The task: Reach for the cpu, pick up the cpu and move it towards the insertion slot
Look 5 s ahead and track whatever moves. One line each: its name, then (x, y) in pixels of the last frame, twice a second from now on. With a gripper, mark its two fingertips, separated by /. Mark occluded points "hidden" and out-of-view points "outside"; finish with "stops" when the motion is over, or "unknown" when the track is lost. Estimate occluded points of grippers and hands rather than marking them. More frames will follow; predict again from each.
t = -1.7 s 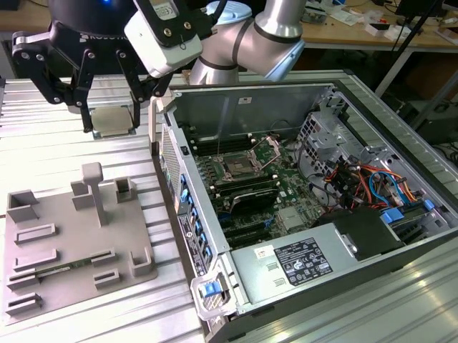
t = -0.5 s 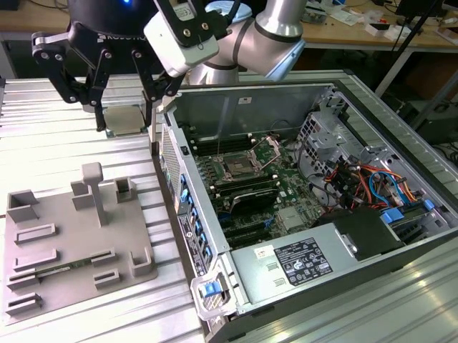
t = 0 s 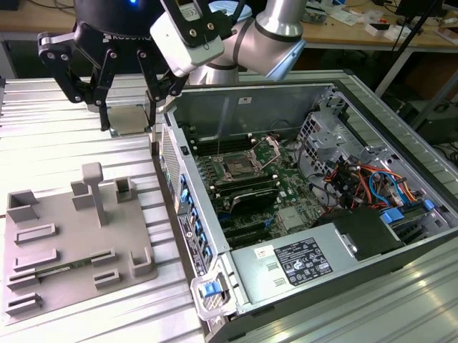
square silver CPU chip: (128, 119) (133, 119) (136, 119) (137, 119) (137, 119) (139, 119) (144, 118) (149, 118) (154, 117) (159, 117) (164, 116)
gripper: (148, 125)/(109, 129) (153, 125)/(114, 129) (155, 124)/(117, 129) (156, 124)/(118, 129) (156, 124)/(118, 129) (157, 124)/(119, 128) (162, 124)/(125, 128) (167, 123)/(130, 127) (171, 123)/(134, 127) (175, 122)/(139, 126) (180, 122)/(144, 126)

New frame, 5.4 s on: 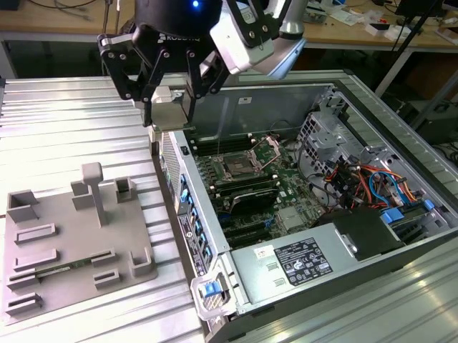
square silver CPU chip: (168, 116) (172, 116) (176, 116) (179, 115) (182, 115) (185, 115) (187, 114) (189, 114) (191, 114) (195, 114) (199, 113)
gripper: (184, 121)/(149, 125) (187, 121)/(152, 125) (191, 121)/(157, 125) (194, 120)/(160, 124) (196, 120)/(163, 124) (199, 120)/(165, 124) (201, 120)/(167, 124) (203, 120)/(170, 123) (205, 119)/(172, 123) (207, 119)/(175, 123) (212, 119)/(180, 122)

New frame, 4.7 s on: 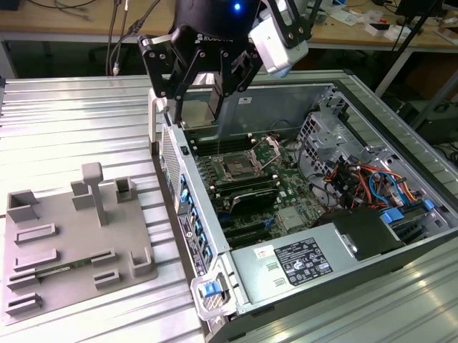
square silver CPU chip: (196, 114) (201, 113) (205, 113) (208, 113) (211, 112) (213, 112) (213, 112) (214, 111) (217, 110) stops
gripper: (209, 119)/(177, 123) (214, 119)/(182, 122) (219, 118)/(188, 122) (225, 117)/(194, 121) (226, 117)/(196, 121) (226, 117)/(196, 121) (226, 117)/(196, 120) (228, 116)/(198, 119) (229, 115)/(199, 118) stops

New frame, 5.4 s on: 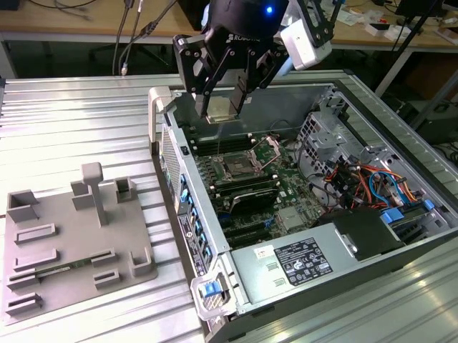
square silver CPU chip: (219, 109) (223, 109) (227, 109) (230, 109) (236, 108) (244, 108) (252, 107) (260, 107) (268, 106) (268, 105) (268, 102)
gripper: (232, 114)/(202, 117) (233, 114)/(204, 117) (236, 113)/(207, 117) (239, 113)/(211, 117) (250, 113)/(223, 117) (258, 113)/(231, 116) (264, 112)/(238, 115) (271, 111)/(246, 114) (275, 110)/(251, 113) (278, 109)/(254, 112) (276, 106)/(252, 109)

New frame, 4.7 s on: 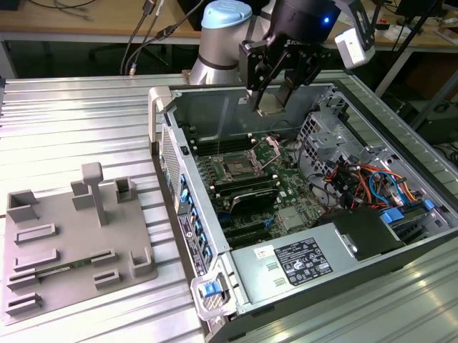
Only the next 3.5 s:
square silver CPU chip: (268, 104) (267, 101) (264, 96) (263, 91) (264, 89) (266, 87) stops
gripper: (277, 108)/(253, 111) (275, 105)/(251, 107) (272, 101)/(249, 104) (271, 96)/(248, 98) (273, 92)/(250, 94) (273, 91)/(251, 93) (273, 91)/(250, 92) (271, 89)/(248, 90)

